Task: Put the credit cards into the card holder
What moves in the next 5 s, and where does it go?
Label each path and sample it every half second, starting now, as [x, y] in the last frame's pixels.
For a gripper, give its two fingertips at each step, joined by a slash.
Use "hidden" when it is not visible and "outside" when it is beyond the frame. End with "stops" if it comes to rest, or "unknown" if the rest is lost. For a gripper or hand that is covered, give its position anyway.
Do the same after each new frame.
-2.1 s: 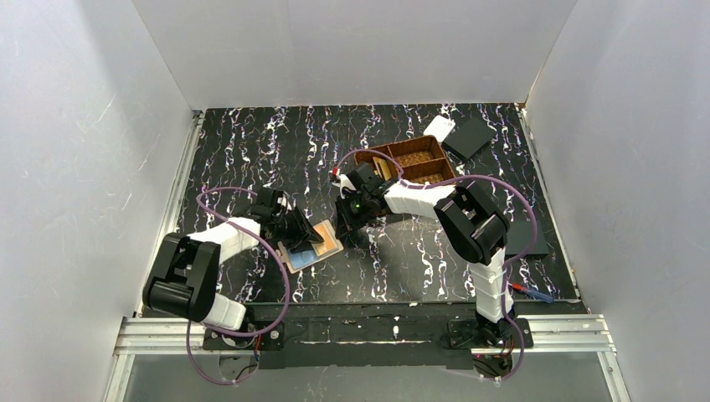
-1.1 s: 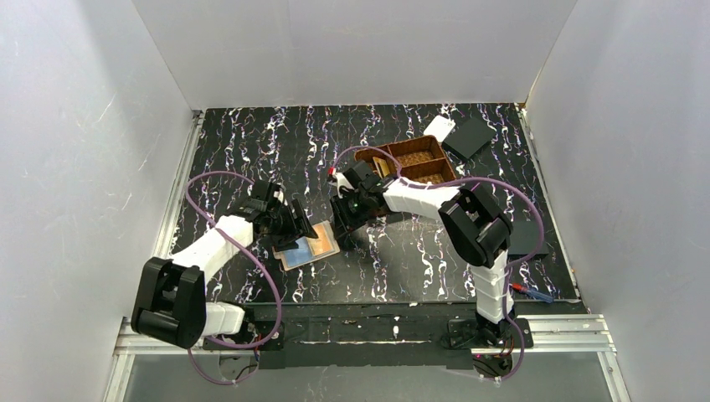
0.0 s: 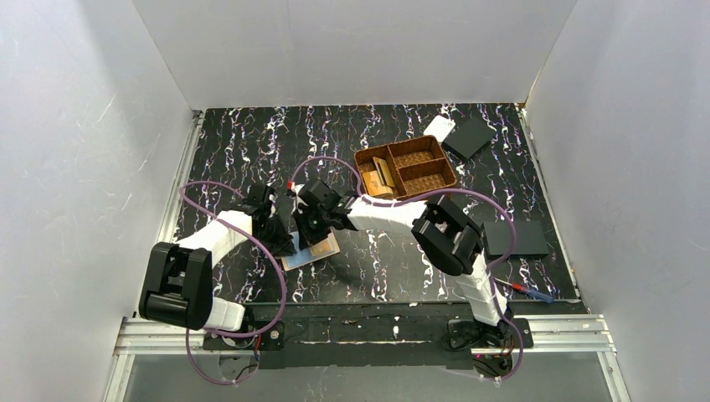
tan card holder with blue sleeves: [308, 247] [308, 247] [306, 248] [306, 248] [303, 248] [298, 250] [292, 251] [292, 251] [291, 251] [286, 252] [285, 252]
orange credit card: [322, 241] [322, 241] [321, 243] [321, 243] [317, 244] [312, 245] [307, 245] [306, 245] [306, 245] [300, 247] [298, 246]
robot's left gripper: [291, 253]/[294, 251] [290, 253]/[295, 250] [291, 250]/[298, 245] [290, 251]/[296, 248] [305, 243]/[307, 240] [286, 256]/[287, 256] [285, 256]/[286, 256] [285, 256]/[286, 256] [283, 257]/[284, 257] [264, 260]/[271, 254] [285, 243]/[292, 238]
robot's right gripper: [301, 247]/[301, 247] [314, 240]/[314, 240] [315, 245]/[315, 245] [308, 250]/[309, 250] [313, 248]/[313, 248] [318, 245]/[318, 245] [298, 250]/[301, 247] [291, 252]/[291, 252] [302, 246]/[302, 246] [301, 246]/[304, 243] [310, 226]/[314, 224]

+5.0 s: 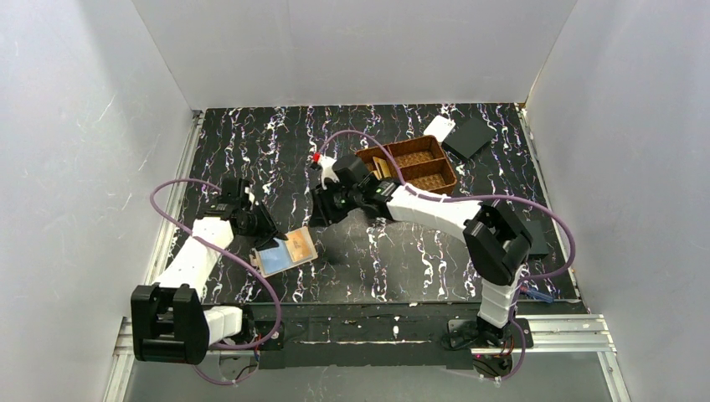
tan card holder with blue sleeves: [285, 252] [285, 252] [285, 252] [285, 251] [296, 246] [303, 243] stops
orange credit card: [298, 245] [298, 245] [298, 245] [298, 244] [308, 237] [314, 233] stops
orange credit card: [382, 172] [382, 172] [382, 172] hidden hidden hidden hidden hidden [377, 174] [377, 159] [337, 169]
robot's left gripper: [278, 243]/[285, 238] [289, 251]/[292, 248] [280, 260]/[281, 259] [283, 257]/[288, 254] [297, 250]/[302, 246] [306, 247]/[313, 241] [297, 231]/[310, 222] [296, 233]/[309, 224] [295, 229]/[309, 220] [297, 225]/[311, 215] [285, 226]/[299, 215]
robot's right gripper: [309, 225]/[315, 222] [300, 249]/[300, 249] [299, 258]/[299, 258] [314, 225]/[319, 222] [360, 174]/[369, 170] [375, 180]/[384, 174] [382, 185]/[388, 181] [387, 183]/[387, 183] [386, 177]/[386, 177] [392, 169]/[392, 169] [359, 186]/[359, 186]

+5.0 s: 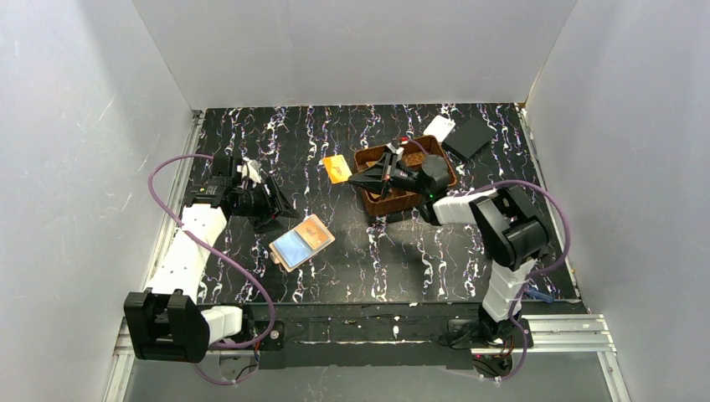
orange credit card: [336, 169] [317, 200] [315, 225] [319, 248] [316, 246] [314, 244] [313, 243] [313, 244] [310, 244] [305, 242] [302, 241]
robot's left gripper: [284, 225]/[298, 215] [284, 243]/[292, 235] [287, 249]/[293, 243] [288, 254]/[290, 252] stops
robot's right gripper: [348, 179]/[348, 179] [328, 209]/[328, 209] [331, 239]/[331, 239] [333, 249]/[333, 249] [327, 244]/[327, 244] [317, 245]/[317, 245] [330, 243]/[330, 243] [331, 243]/[331, 243] [323, 243]/[323, 243] [316, 245]/[316, 245] [314, 244]/[314, 244]

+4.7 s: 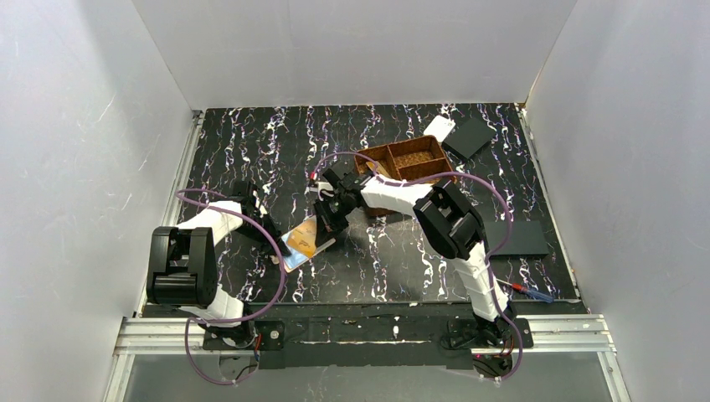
orange credit card: [303, 241] [301, 241] [302, 240] [302, 241] [302, 242] [304, 242] [303, 243] [302, 244] [299, 247] [295, 250] [291, 253]
robot's left gripper: [288, 254]/[289, 253] [288, 254]/[289, 253] [288, 254]/[289, 253] [285, 255]/[287, 254] [274, 252]/[275, 251] [275, 261]/[276, 260] stops
robot's right gripper: [316, 245]/[316, 245] [314, 244]/[314, 244] [314, 246]/[314, 246] [316, 245]/[320, 244] [308, 236]/[313, 233] [306, 238]/[309, 237] [301, 238]/[302, 237] [301, 242]/[307, 240] [307, 237]/[314, 235] [300, 243]/[307, 241] [290, 253]/[296, 251]

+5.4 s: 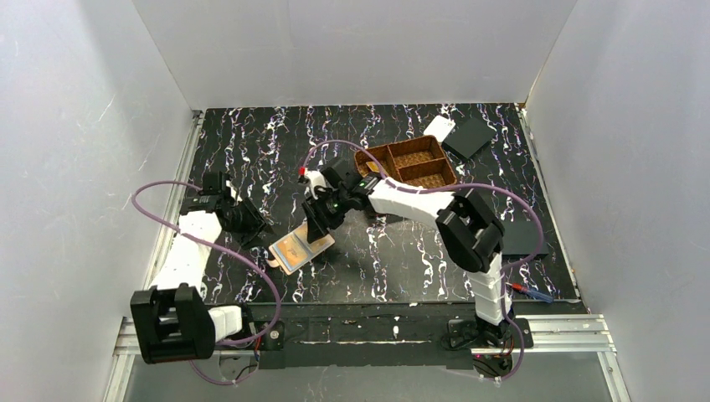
tan card holder with blue sleeves: [302, 247] [303, 245] [303, 245] [307, 238] [317, 234] stops
robot's left gripper: [265, 242]/[275, 233] [263, 266]/[275, 253] [270, 261]/[272, 258] [280, 232]/[281, 232] [318, 214]/[318, 214] [340, 222]/[340, 221] [334, 218]/[347, 208] [318, 226]/[326, 221] [320, 240]/[324, 237] [321, 241]/[326, 238] [305, 235]/[316, 226]
robot's right gripper: [308, 241]/[316, 234] [316, 224]/[329, 219] [317, 230]/[329, 225] [325, 228]/[335, 225] [333, 222]/[341, 221] [340, 218]/[348, 218] [337, 230]/[350, 229] [327, 227]/[340, 229] [326, 236]/[337, 238] [326, 240]/[338, 243] [333, 242]/[335, 242]

